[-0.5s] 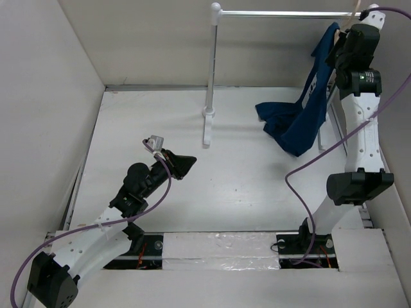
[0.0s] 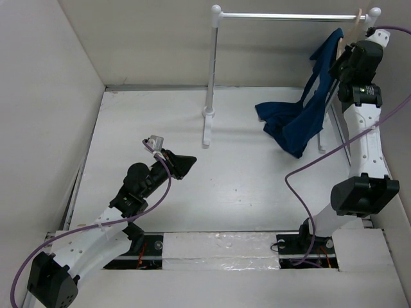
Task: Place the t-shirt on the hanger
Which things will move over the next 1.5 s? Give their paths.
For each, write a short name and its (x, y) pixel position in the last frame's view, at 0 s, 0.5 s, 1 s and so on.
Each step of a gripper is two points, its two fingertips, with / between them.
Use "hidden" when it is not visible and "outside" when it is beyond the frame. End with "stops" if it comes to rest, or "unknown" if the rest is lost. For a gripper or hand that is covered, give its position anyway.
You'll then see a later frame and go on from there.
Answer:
robot's left gripper: (193, 156)/(195, 157) (191, 155)/(194, 156) (187, 154)/(199, 157) (170, 152)/(183, 152)
robot's right gripper: (338, 62)/(338, 62) (335, 57)/(349, 67) (327, 74)/(344, 86) (249, 165)/(258, 161)

